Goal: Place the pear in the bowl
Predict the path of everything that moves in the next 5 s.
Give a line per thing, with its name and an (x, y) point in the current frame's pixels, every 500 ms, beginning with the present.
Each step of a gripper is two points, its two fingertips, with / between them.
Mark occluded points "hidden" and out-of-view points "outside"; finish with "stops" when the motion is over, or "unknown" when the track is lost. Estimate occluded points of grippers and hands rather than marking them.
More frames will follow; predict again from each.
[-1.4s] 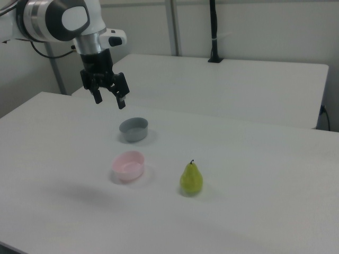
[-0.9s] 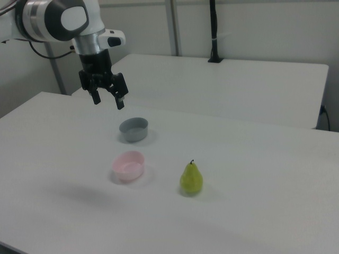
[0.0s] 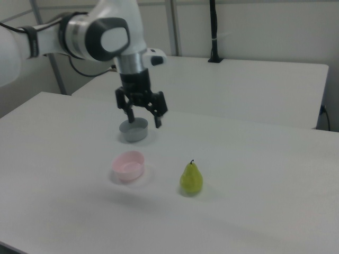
green pear: (191, 179) (191, 179) (191, 179) (191, 178) (192, 176) (189, 157) (174, 140) (150, 129) (135, 130) (128, 143) (124, 153)
gripper: (158, 127)/(134, 122) (189, 155)/(164, 151) (202, 176)/(177, 172) (204, 182)/(180, 179) (203, 183)/(183, 180) (202, 167)/(181, 164) (193, 139)/(173, 136) (163, 130)/(145, 128) (137, 134)/(121, 132) (133, 151)/(116, 149) (134, 159)/(117, 157)

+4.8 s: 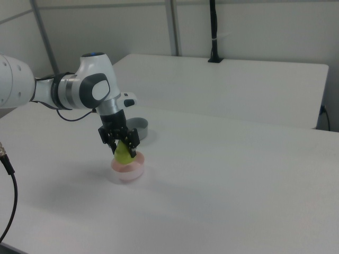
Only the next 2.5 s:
green pear: (123, 151) (124, 157) (124, 159) (124, 160) stops
gripper: (133, 157)/(117, 154) (134, 161)/(118, 159) (136, 161)/(116, 158) (137, 154)/(117, 151) (132, 125)/(112, 123) (124, 109)/(103, 106)

